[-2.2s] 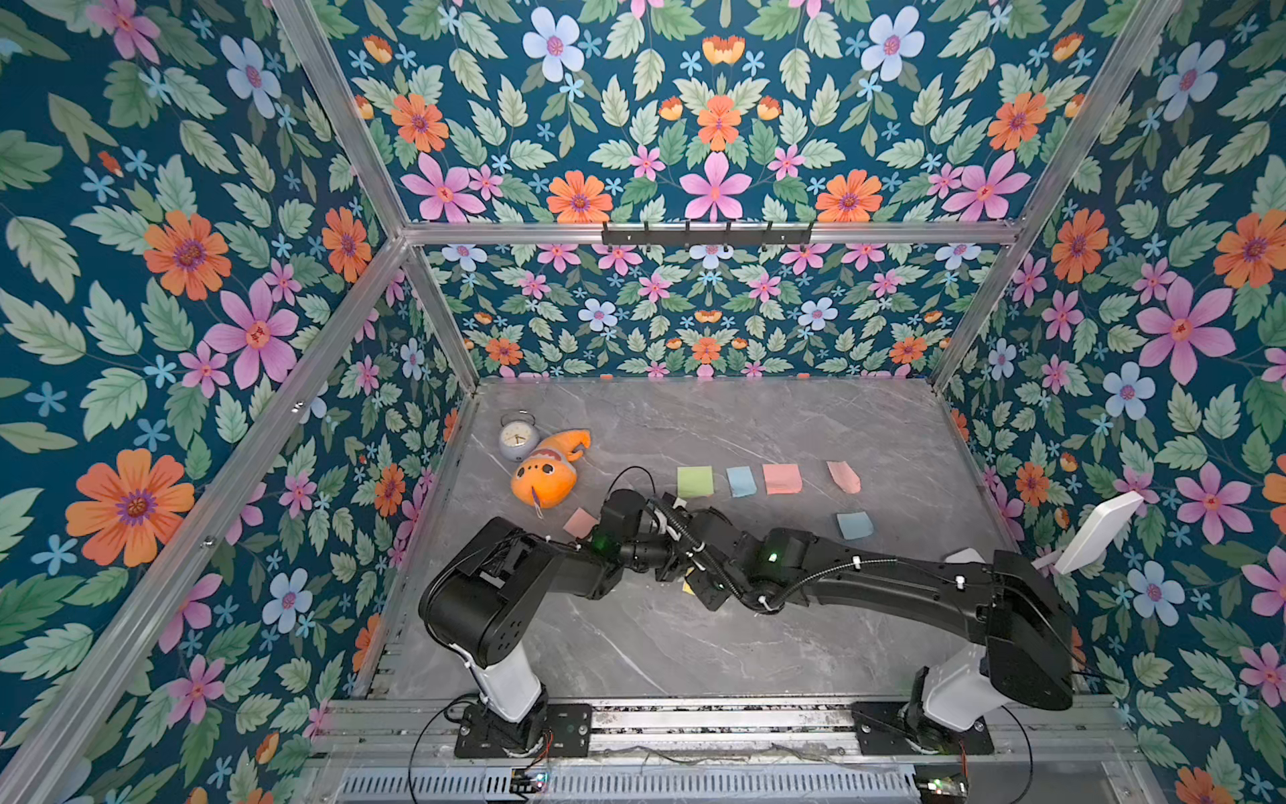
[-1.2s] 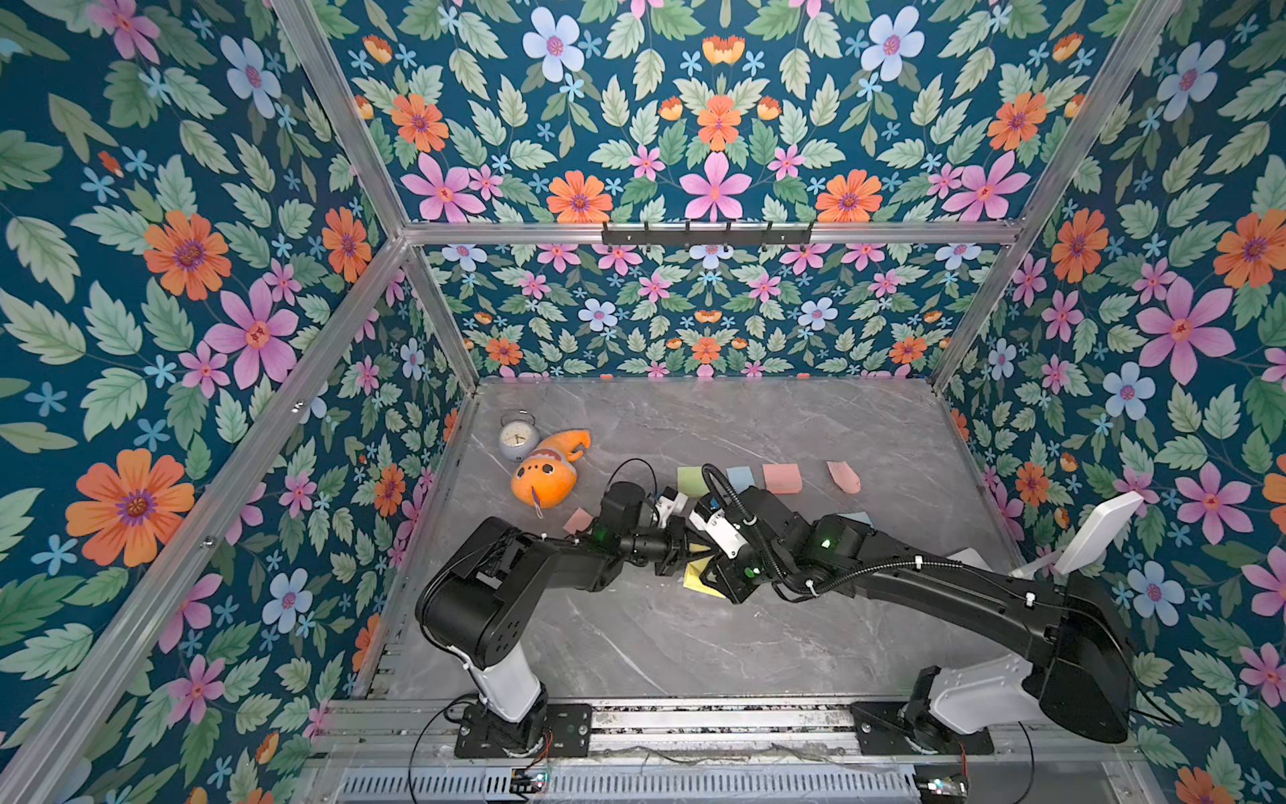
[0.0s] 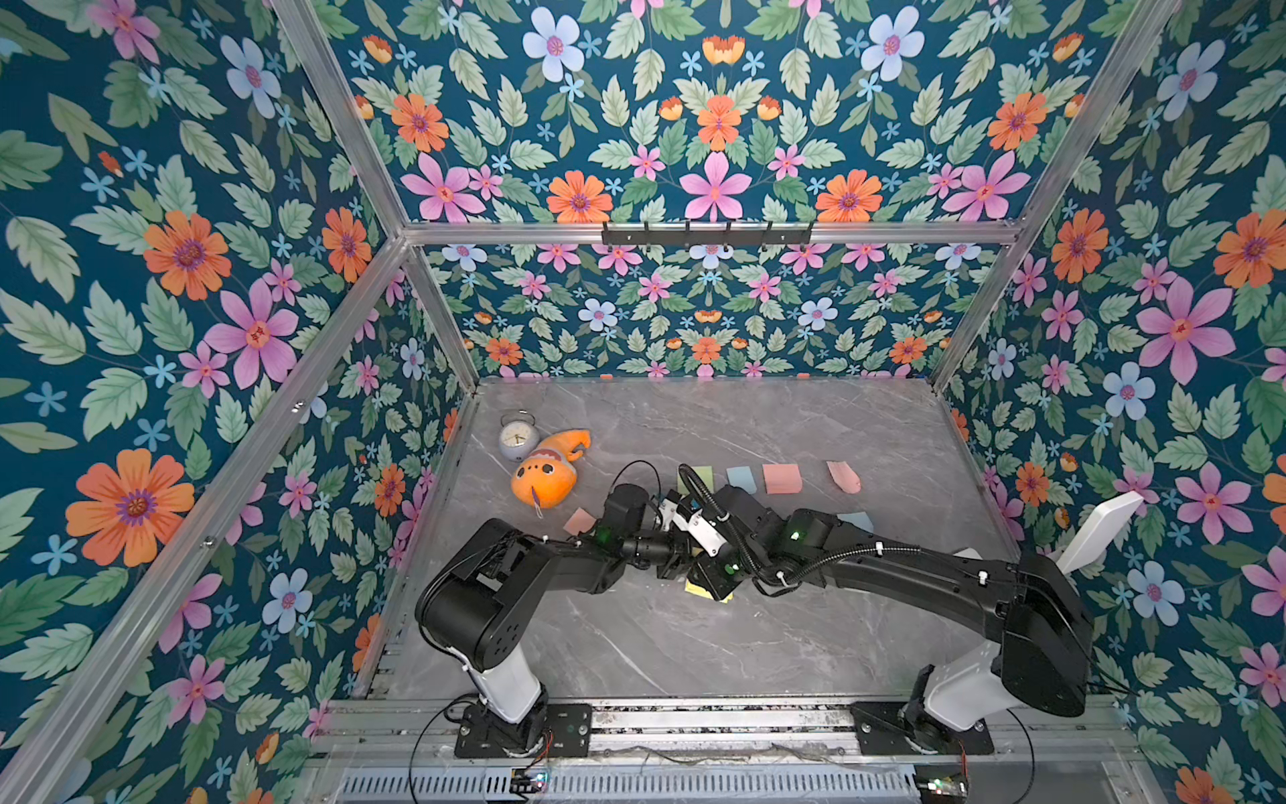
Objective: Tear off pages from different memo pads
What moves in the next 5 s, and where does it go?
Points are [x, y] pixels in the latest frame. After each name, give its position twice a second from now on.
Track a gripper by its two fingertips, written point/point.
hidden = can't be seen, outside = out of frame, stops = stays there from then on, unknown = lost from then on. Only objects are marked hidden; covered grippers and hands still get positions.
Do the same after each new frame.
yellow memo pad: [707, 575] [709, 577] [709, 577] [709, 577] [709, 577] [709, 577] [709, 576] [711, 568] [718, 548] stops
yellow memo page: [707, 575] [709, 577] [709, 577] [709, 577] [709, 577] [709, 576] [709, 574] [711, 566] [718, 546] stops
robot's left gripper: [720, 555]/[720, 554] [720, 556]/[720, 556] [720, 556]/[720, 556] [720, 557]/[720, 556] [718, 556]/[719, 555] [718, 556]/[719, 555] [718, 556]/[719, 555] [719, 550]/[721, 546] [698, 532]/[708, 527] [702, 520]/[714, 526] [719, 534]/[721, 535]
robot's right gripper: [689, 577]/[695, 571] [688, 578]/[696, 572] [689, 577]/[695, 571] [692, 573]/[696, 570] [687, 578]/[699, 569] [691, 574]/[697, 569] [697, 572]/[702, 568] [706, 568]/[706, 568] [726, 536]/[726, 536] stops

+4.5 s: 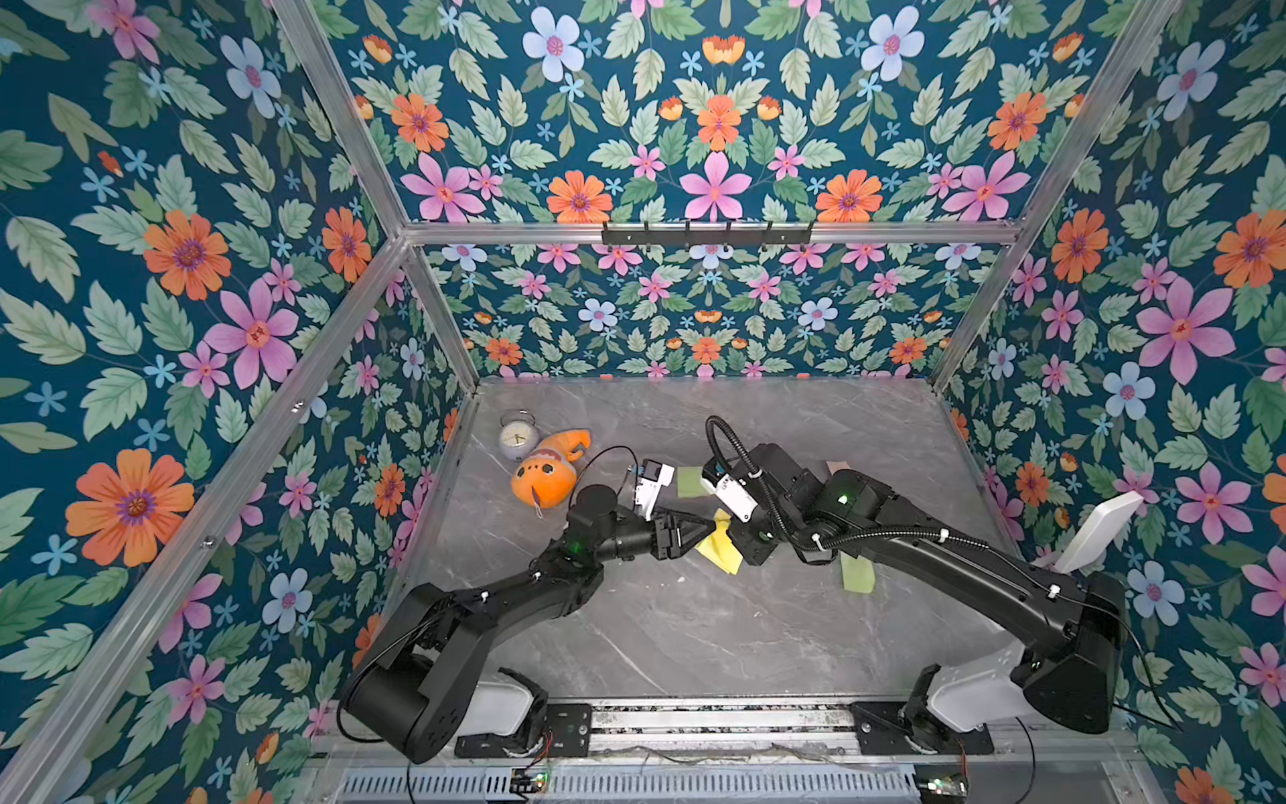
robot's left gripper: [702, 520]/[714, 526] [719, 534]/[721, 535] [711, 539]/[712, 538] [711, 543]/[711, 543] [711, 547]/[711, 547] stops
robot's right gripper: [731, 529]/[731, 529] [729, 529]/[729, 529] [731, 564]/[743, 551] [709, 563]/[723, 550] [724, 544]/[724, 544] [706, 560]/[707, 559] [700, 551]/[709, 546] [705, 547]/[713, 541] stops

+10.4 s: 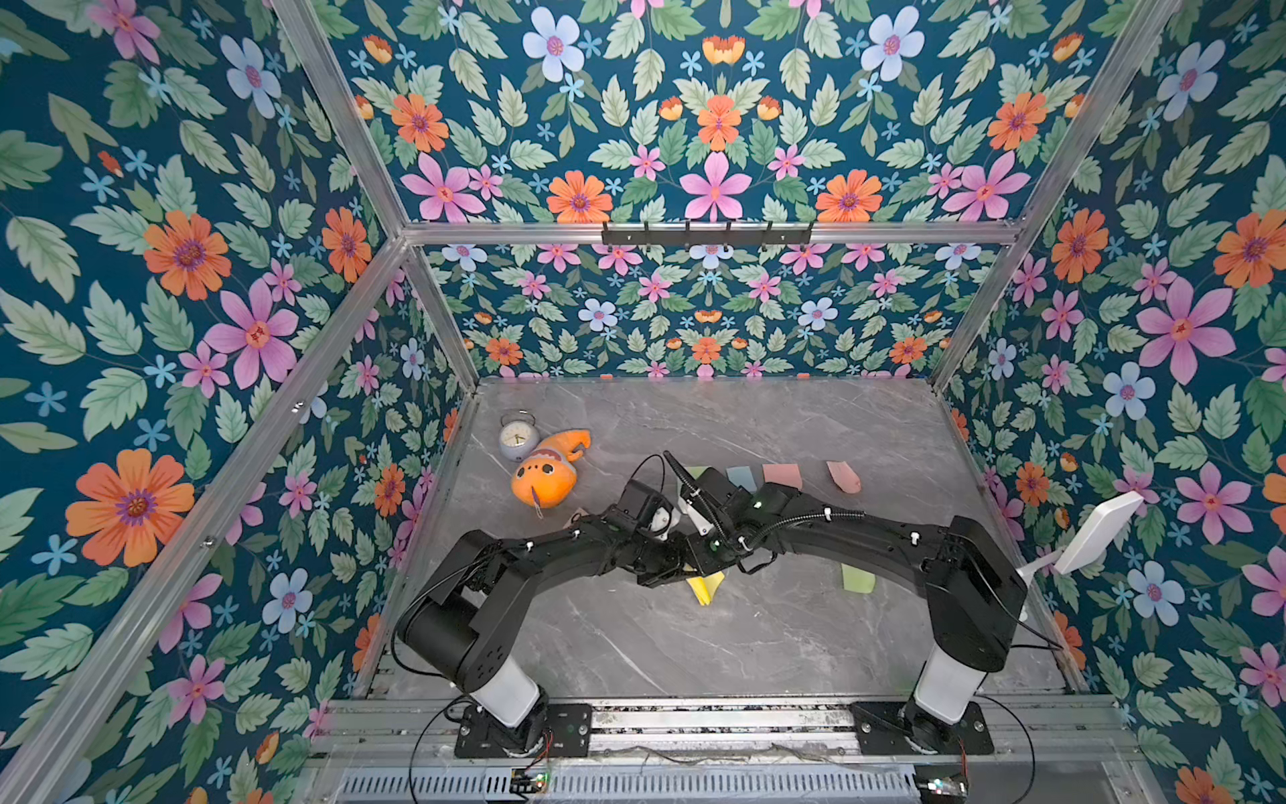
yellow memo pad: [701, 577] [701, 577] [704, 577] [707, 574] [707, 570] [705, 564] [704, 555] [704, 545] [711, 535] [723, 531] [770, 523]
yellow memo page: [703, 575] [703, 575] [706, 575] [710, 572] [714, 566] [722, 557] [744, 542] [802, 561] [831, 607] [819, 617] [818, 617]
robot's left gripper: [699, 575]/[699, 574] [699, 575]/[700, 575] [699, 576]/[699, 576] [701, 572]/[702, 572] [704, 568]/[705, 567] [702, 563]/[702, 563] [701, 555]/[701, 554] [698, 545]/[698, 545] [704, 535]/[704, 535] [715, 533]/[716, 533] [770, 524]/[770, 524]
robot's right gripper: [692, 563]/[698, 560] [693, 563]/[696, 561] [695, 563]/[695, 563] [687, 564]/[687, 564] [704, 549]/[704, 549] [730, 536]/[730, 536] [761, 525]/[761, 525] [814, 533]/[814, 533] [816, 590]/[816, 590] [788, 562]/[810, 563] [807, 526]/[828, 531]

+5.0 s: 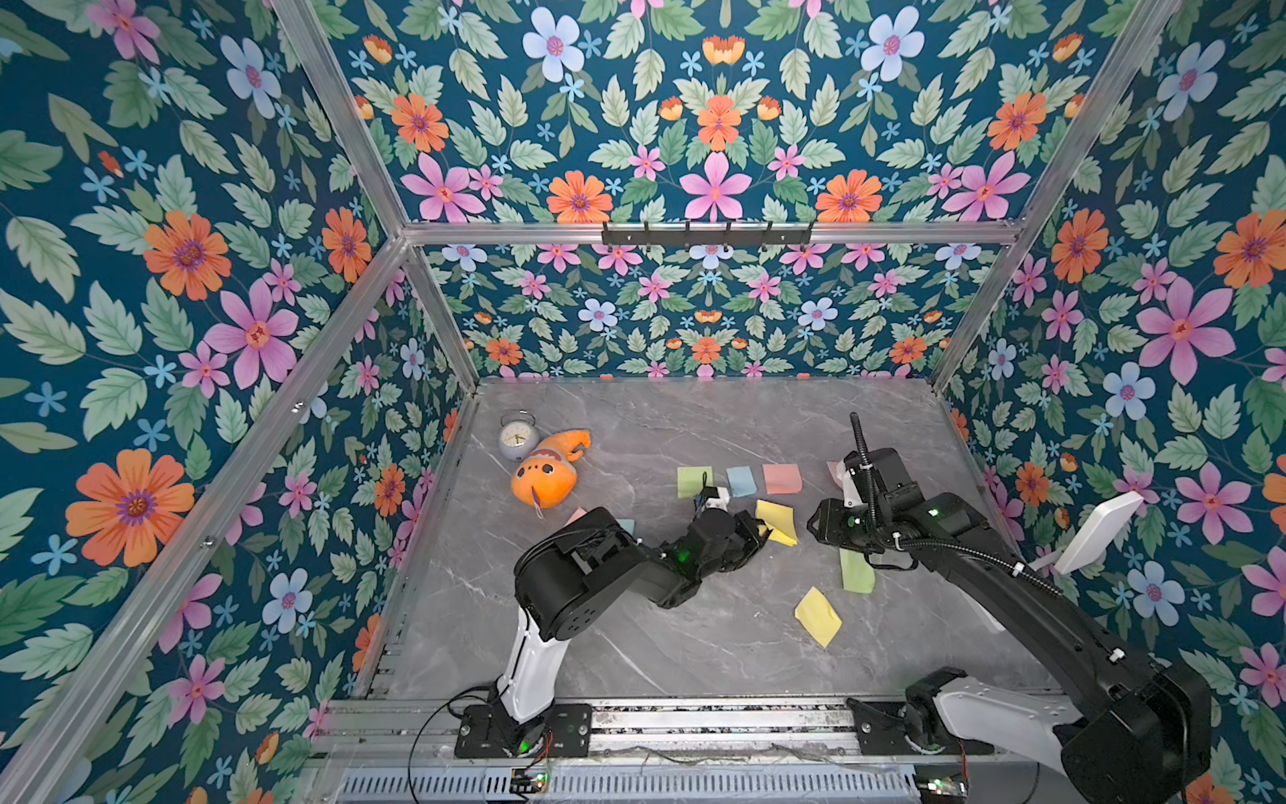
blue memo pad: [617, 535] [617, 535] hidden [617, 535] [623, 534] [653, 531] [683, 527] [688, 508] [685, 513] stops
robot's left gripper: [769, 523]/[770, 523] [764, 543]/[771, 537] [673, 517]/[689, 510] [606, 537]/[615, 533] [607, 540]/[608, 539] [608, 536]/[609, 536] [638, 532]/[653, 521] [660, 528]/[672, 517] [672, 511]/[674, 508] stops
robot's right gripper: [808, 525]/[829, 529] [802, 515]/[822, 519] [746, 537]/[765, 540] [641, 533]/[659, 539] [620, 529]/[630, 534] [632, 534]/[632, 534] [696, 533]/[696, 533] [698, 509]/[698, 510] [693, 522]/[694, 522] [692, 523]/[693, 523] [719, 520]/[729, 528]

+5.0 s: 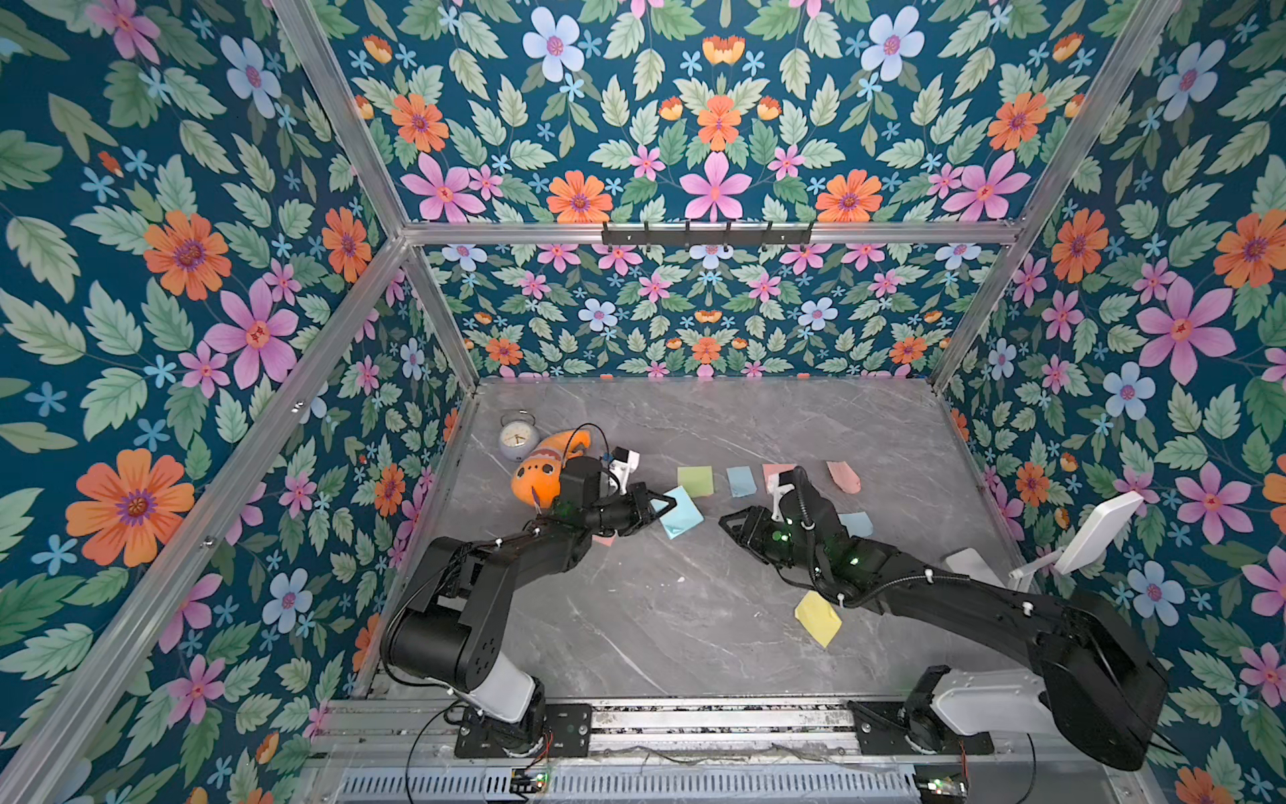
blue memo pad: [677, 513] [689, 543] [692, 548] [693, 553] [693, 555] [695, 554] [701, 553] [710, 554] stops
robot's left gripper: [675, 503]/[675, 503] [692, 532]/[692, 532] [698, 537]/[698, 537] [700, 540]/[700, 540] [700, 541]/[700, 541] [700, 541]/[700, 541] [710, 541]/[710, 541] [717, 544]/[717, 544] stops
robot's right gripper: [719, 520]/[729, 528] [712, 557]/[728, 542] [699, 572]/[712, 554] [698, 567]/[708, 553] [694, 577]/[707, 561] [695, 564]/[700, 558] [701, 567]/[701, 567] [710, 573]/[710, 573] [728, 569]/[738, 559] [713, 579]/[724, 567] [711, 571]/[719, 563]

